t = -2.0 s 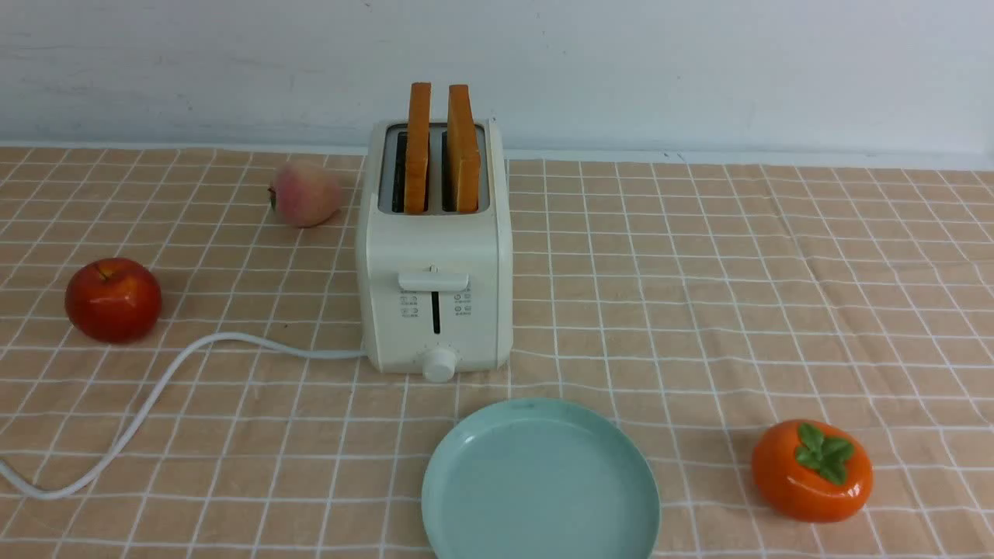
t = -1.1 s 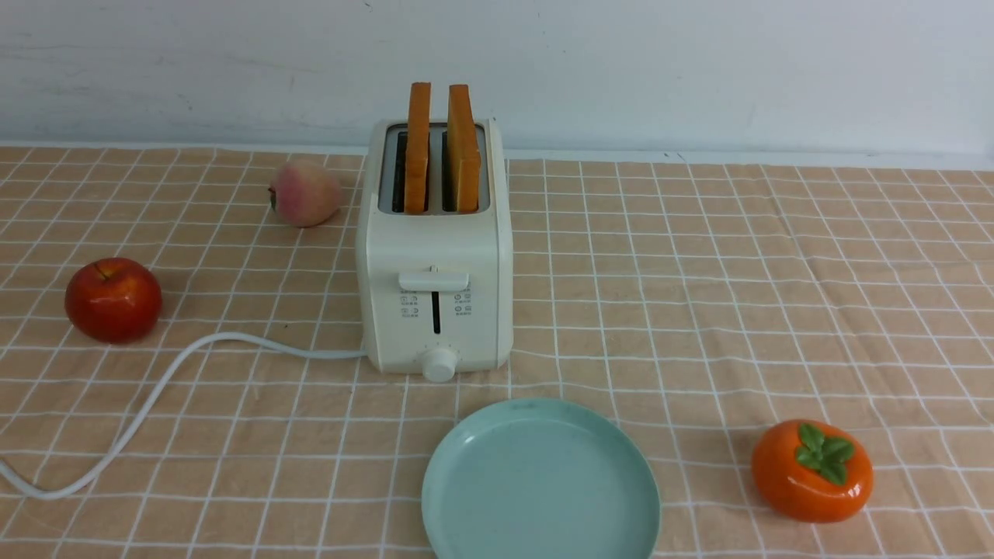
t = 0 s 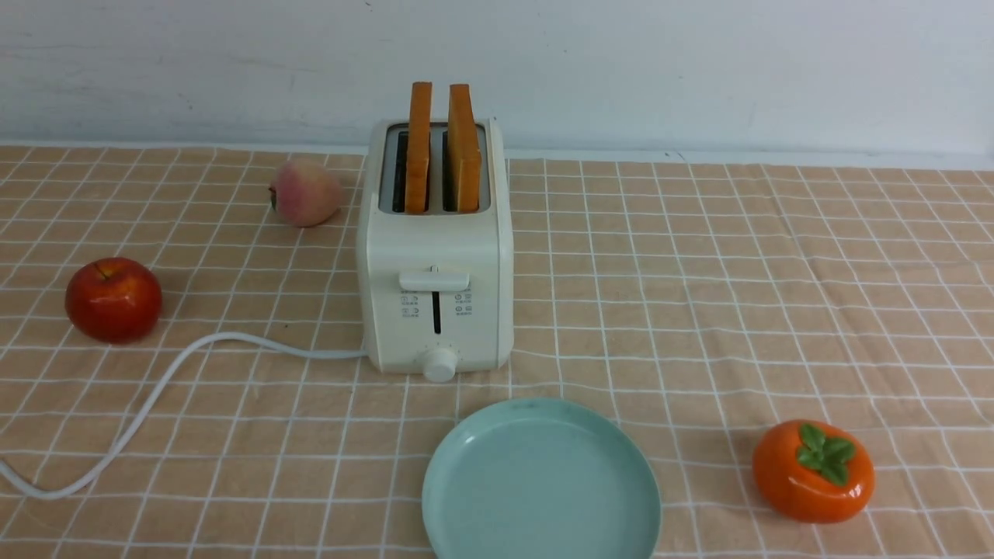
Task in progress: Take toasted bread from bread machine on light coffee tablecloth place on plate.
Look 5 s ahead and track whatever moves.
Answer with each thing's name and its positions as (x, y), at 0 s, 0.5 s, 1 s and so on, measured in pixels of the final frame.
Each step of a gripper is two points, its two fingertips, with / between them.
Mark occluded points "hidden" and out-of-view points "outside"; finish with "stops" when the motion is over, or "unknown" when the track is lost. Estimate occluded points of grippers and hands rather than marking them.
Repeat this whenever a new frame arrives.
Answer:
toasted bread slice: (463, 151) (463, 151) (463, 151) (464, 151) (468, 151) (477, 120) (517, 47) (548, 279) (562, 459) (545, 477) (565, 489)
robot's left gripper: outside outside outside outside outside outside outside outside outside outside (64, 393)/(108, 371)
robot's right gripper: outside outside outside (627, 222)/(662, 221) (449, 146)/(501, 146) (459, 159)/(472, 159) outside (685, 217)/(700, 221) (569, 460)/(582, 466) (523, 464)/(578, 456) (641, 411)/(677, 379)

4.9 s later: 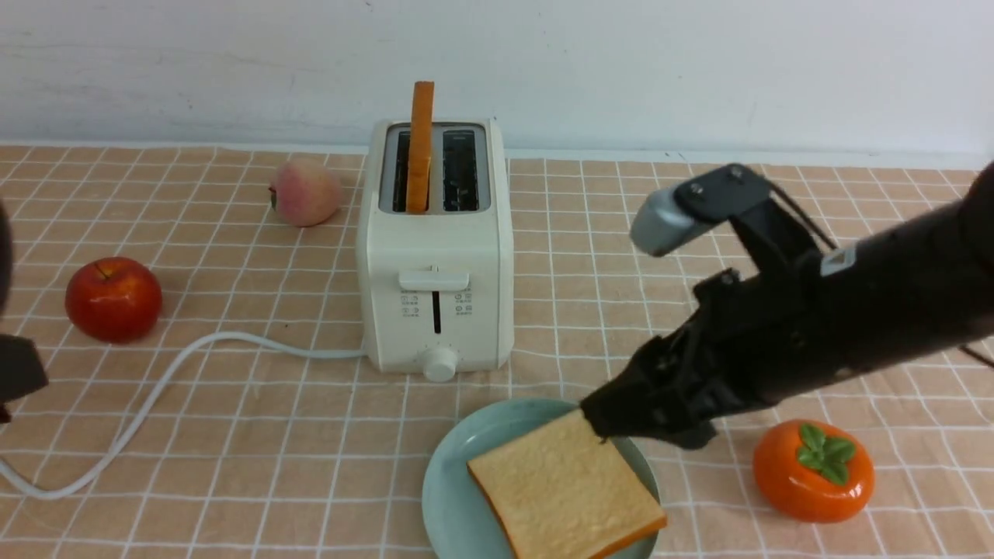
toasted bread slice: (565, 489) (565, 489) (565, 489) (565, 489) (565, 489) (565, 489) (595, 486) stops
toasted bread slice: (418, 149) (418, 149) (418, 149) (408, 149) (472, 0) (638, 430) (559, 438) (534, 460) stops
light teal plate: (540, 492) (540, 492) (540, 492) (540, 492) (540, 492) (540, 492) (568, 484) stops
robot's left gripper: outside/(36, 368) (323, 187)/(389, 163) (397, 134)/(470, 132) (407, 119)/(414, 118) outside (587, 412)/(593, 409) (512, 450)/(533, 436) (393, 317)/(469, 330) (30, 245)/(30, 245) outside outside
robot's right gripper: (585, 421)/(631, 379) (814, 395)/(816, 394) (870, 393)/(888, 383) (889, 440)/(910, 427) (884, 431)/(907, 417) (875, 418)/(901, 403) (870, 419)/(899, 402) (932, 391)/(969, 378) outside outside outside

